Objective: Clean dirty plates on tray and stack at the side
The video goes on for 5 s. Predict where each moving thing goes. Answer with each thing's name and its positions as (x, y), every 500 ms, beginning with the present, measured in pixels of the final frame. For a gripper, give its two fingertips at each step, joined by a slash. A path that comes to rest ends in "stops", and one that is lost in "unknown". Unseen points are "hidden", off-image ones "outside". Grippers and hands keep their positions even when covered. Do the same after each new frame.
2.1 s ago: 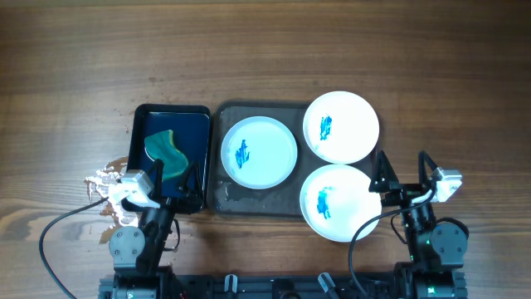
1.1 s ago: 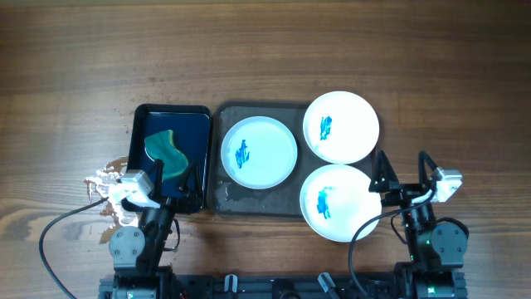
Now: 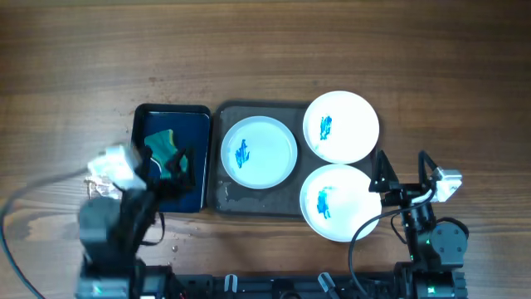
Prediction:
robot's left gripper: (150, 148)/(188, 145) (129, 147)/(174, 128) (128, 142)/(172, 124) (132, 122)/(176, 105) (133, 109)/(178, 94) (151, 126)/(181, 122) (152, 128)/(180, 123) (168, 138)/(178, 136) (147, 156)/(172, 145) (168, 148)/(178, 144) (182, 144)/(182, 144)
robot's right gripper: (381, 152)/(419, 152) (380, 152)/(419, 152) (373, 154)/(407, 152) (363, 122)/(402, 123) (299, 149)/(333, 143) (272, 147)/(307, 142) (285, 160)/(290, 161) stops

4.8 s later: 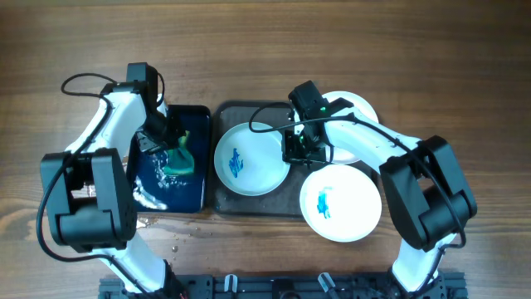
green sponge: (178, 155) (159, 138) (141, 120) (166, 138) (185, 139) (233, 149) (254, 158) (247, 166) (249, 164) (255, 155) (236, 156)
robot's left gripper: (177, 146)/(177, 146) (164, 130)/(164, 130) (145, 129)/(145, 129) (164, 131)/(164, 131) (172, 136)/(172, 136) (239, 139)/(239, 139) (234, 158)/(234, 158) (216, 166)/(216, 166) (284, 160)/(284, 160) (268, 150)/(268, 150) (217, 151)/(217, 151)
robot's right gripper: (288, 161)/(288, 161) (288, 162)/(288, 162) (289, 163)/(289, 163) (289, 163)/(289, 163) (289, 163)/(289, 163) (288, 162)/(289, 163) (285, 164)/(285, 164) (283, 165)/(284, 165) (301, 160)/(302, 160) (293, 157)/(293, 157) (286, 160)/(286, 160)

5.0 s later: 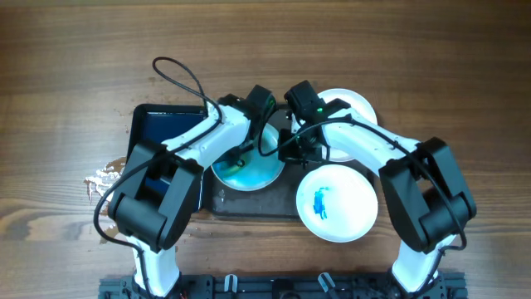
white plate: (248, 155) (251, 157) (253, 158) (254, 158) (254, 158) (254, 158) (255, 159) (254, 158) (252, 156) (265, 158) (278, 158)
green sponge: (236, 156) (223, 143) (215, 137) (217, 139) (217, 139) (215, 139) (190, 147) (170, 162) (165, 169) stops
robot's left gripper: (217, 151)/(217, 151) (223, 144)/(223, 144) (161, 139)/(176, 132) (213, 143)/(234, 136) (201, 140)/(223, 132) (208, 138)/(210, 137) (191, 142)/(191, 142) (152, 175)/(183, 161) (155, 158)/(163, 154) (158, 151)/(160, 150) (153, 148)/(160, 144)
robot's right gripper: (286, 160)/(286, 160) (289, 162)/(289, 162) (290, 162)/(290, 162) (290, 162)/(291, 162) (290, 162)/(291, 162) (291, 162)/(291, 162) (292, 164)/(292, 164) (292, 164)/(292, 164) (288, 154)/(288, 154) (298, 143)/(299, 143) (321, 156)/(321, 156)

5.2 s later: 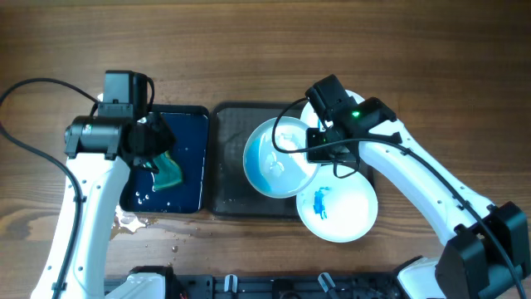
white plate: (282, 157) (242, 152) (193, 136) (178, 115) (166, 97) (190, 107) (240, 129) (258, 149) (257, 150) (254, 151) (247, 153)
robot's left gripper: (151, 145)/(160, 141) (76, 165)/(80, 157) (76, 170)/(80, 161) (78, 172)/(81, 162) (78, 171)/(81, 164) (79, 170)/(81, 166) (106, 161)/(106, 161) (127, 152)/(128, 151) (152, 146)/(157, 142) (156, 153)/(158, 151) (157, 154)/(158, 153)
robot's right gripper: (321, 153)/(321, 153) (273, 137)/(273, 136) (230, 122)/(230, 121) (203, 95)/(204, 95) (175, 75)/(176, 75) (198, 107)/(198, 107) (301, 106)/(301, 106) (287, 154)/(305, 151) (325, 126)/(354, 125) (294, 155)/(313, 153) (279, 164)/(279, 164)

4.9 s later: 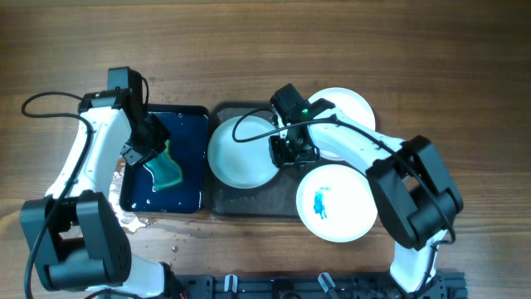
white plate: (245, 152) (264, 156) (371, 105) (340, 99) (304, 90) (288, 103) (299, 100) (441, 115) (431, 120) stops
robot's right gripper: (277, 164)/(282, 164) (301, 148)/(301, 148) (414, 116)/(414, 116) (384, 100)/(385, 100) (320, 73)/(321, 73) (302, 69)/(302, 68) (345, 90)/(345, 90) (475, 136)/(475, 136) (453, 122)/(469, 138) (367, 110)/(389, 117) (365, 122)/(365, 122)

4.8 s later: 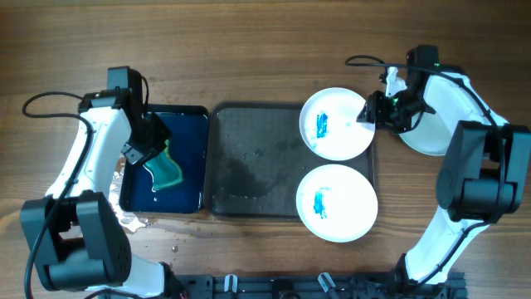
white plate: (338, 124) (328, 119) (284, 139) (266, 147) (265, 146) (266, 147) stops
green sponge: (162, 164) (161, 165) (162, 168) (162, 169) (164, 168) (167, 166) (172, 163) (177, 160) (168, 156) (159, 147) (147, 131)
robot's left gripper: (159, 151)/(159, 151) (159, 151)/(159, 151) (167, 150)/(167, 150) (152, 164)/(168, 153) (160, 165)/(171, 158) (172, 153)/(172, 153) (161, 153)/(184, 146) (164, 154)/(181, 148) (177, 150)/(177, 150) (141, 139)/(141, 139) (146, 126)/(146, 126)
robot's right gripper: (359, 120)/(373, 125) (361, 128)/(361, 128) (302, 144)/(303, 144) (302, 143)/(302, 143) (302, 143)/(302, 143) (302, 144)/(303, 144) stops

